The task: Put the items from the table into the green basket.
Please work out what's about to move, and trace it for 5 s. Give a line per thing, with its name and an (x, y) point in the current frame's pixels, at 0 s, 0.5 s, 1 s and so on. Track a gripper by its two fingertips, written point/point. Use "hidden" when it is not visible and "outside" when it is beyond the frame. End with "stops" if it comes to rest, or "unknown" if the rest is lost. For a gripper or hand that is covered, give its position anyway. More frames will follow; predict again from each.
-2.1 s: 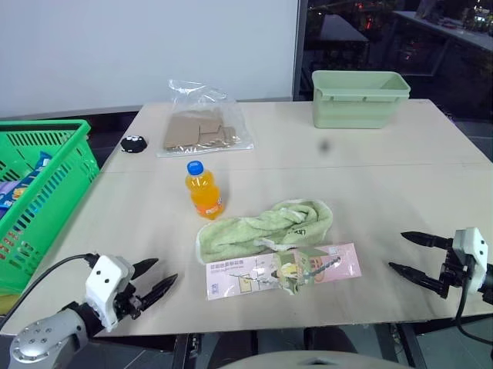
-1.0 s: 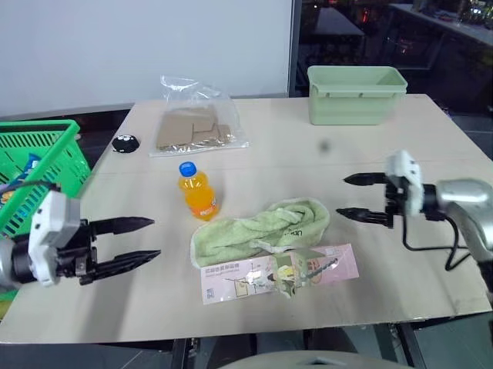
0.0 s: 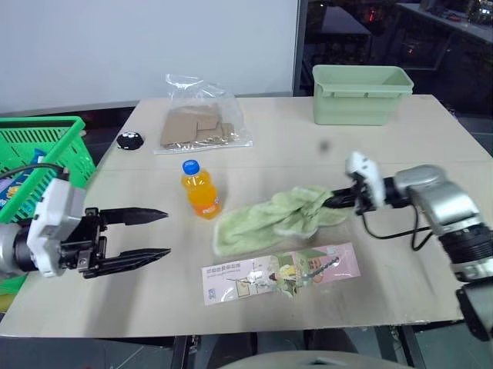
light green towel: (280, 220) (350, 201) (410, 195) (433, 196) (433, 195) (434, 196) (437, 198) (439, 201) stops
long pink package: (281, 274) (273, 275) (264, 276) (265, 276) (268, 272) (267, 263) (269, 262) (273, 258) (275, 253) stops
orange soda bottle: (201, 191) (190, 195) (175, 201) (177, 201) (182, 198) (183, 197) (187, 196) stops
left gripper: (169, 214)/(171, 250) (189, 202)/(193, 236) (210, 194)/(215, 225) (217, 219)/(219, 251) (219, 260)/(216, 295) (225, 272)/(222, 304) (228, 273)/(227, 290) (232, 258)/(231, 262) (238, 236)/(239, 247) (241, 243)/(246, 273) (242, 251)/(248, 290)
right gripper: (324, 197)/(322, 204) (385, 176)/(385, 183) (432, 167)/(436, 173) (409, 191)/(400, 222) (390, 211)/(389, 251) (386, 214)/(393, 261) (385, 204)/(391, 252) (384, 197)/(389, 245) (385, 190)/(388, 237) (387, 187)/(389, 232) (389, 186)/(390, 230)

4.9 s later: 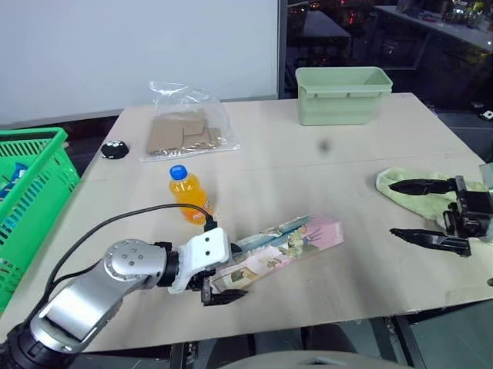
light green towel: (439, 201) (440, 202) (442, 203) (444, 206) (457, 214) (470, 224) (463, 220) (450, 212) (445, 209) stops
long pink package: (274, 254) (271, 246) (280, 206) (181, 66) (45, 37) hidden (13, 181) (4, 184) hidden hidden hidden
orange soda bottle: (190, 195) (191, 195) (193, 194) (195, 193) (211, 187) (228, 181) (220, 183) (206, 187) (201, 188) (143, 158) (29, 98)
left gripper: (243, 250)/(249, 292) (239, 253)/(243, 280) (246, 224)/(256, 246) (160, 116)/(185, 128) (30, 114)/(49, 114) (0, 153)/(12, 150) (72, 153)/(100, 158) (185, 170)/(214, 190) (194, 171)/(224, 186) (138, 143)/(166, 152) (23, 87)/(54, 90)
right gripper: (388, 187)/(390, 231) (391, 185)/(392, 230) (393, 184)/(394, 229) (378, 122)/(372, 163) (332, 99)/(325, 138) (313, 111)/(309, 150) (326, 119)/(320, 158) (344, 133)/(334, 171) (349, 146)/(338, 183) (346, 137)/(336, 176) (335, 117)/(329, 159)

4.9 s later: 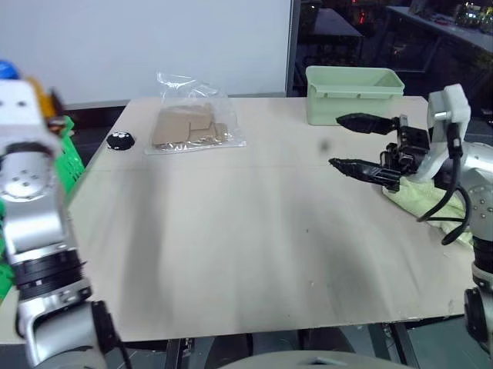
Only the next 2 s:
light green towel: (443, 207) (454, 215) (451, 214) stops
long pink package: hidden (6, 178) hidden (3, 184) (2, 192)
orange soda bottle: (29, 98) hidden (2, 184) (6, 191) (9, 196)
left gripper: (23, 87)/(54, 90) outside (0, 150)/(2, 142) (48, 132)/(74, 160) (118, 145)/(156, 159)
right gripper: (336, 119)/(329, 161) (333, 106)/(328, 150) (334, 116)/(326, 154) (339, 133)/(331, 168) (348, 153)/(338, 184)

